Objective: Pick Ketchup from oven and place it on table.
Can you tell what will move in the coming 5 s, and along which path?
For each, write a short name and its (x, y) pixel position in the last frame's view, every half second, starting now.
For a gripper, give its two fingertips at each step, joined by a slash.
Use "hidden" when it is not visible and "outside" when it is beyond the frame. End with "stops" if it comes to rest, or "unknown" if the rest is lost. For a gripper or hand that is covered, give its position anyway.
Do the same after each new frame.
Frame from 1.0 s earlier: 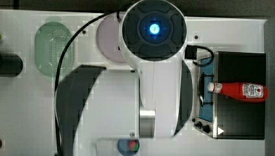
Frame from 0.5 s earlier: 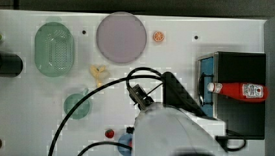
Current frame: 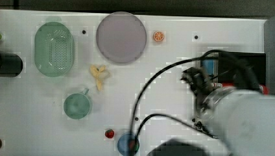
red ketchup bottle: (241, 91) (241, 91) (241, 91) (241, 91) (241, 90) (243, 89) (244, 87) hidden hidden (123, 79) (118, 87)
gripper: (203, 112)/(189, 81) (240, 107)/(237, 79) (255, 114)/(254, 89) (253, 109)/(255, 87) (244, 102)/(247, 81) (244, 97)/(246, 82) (254, 95)/(256, 78) (269, 86)/(267, 65) (204, 68)/(194, 46) (132, 79)/(119, 66) (137, 91)/(127, 80)

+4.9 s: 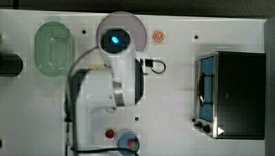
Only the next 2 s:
gripper: (133, 86)/(122, 75) (149, 99)/(140, 87) (148, 98)/(137, 84) (149, 79)/(135, 61) (159, 73)/(139, 44)

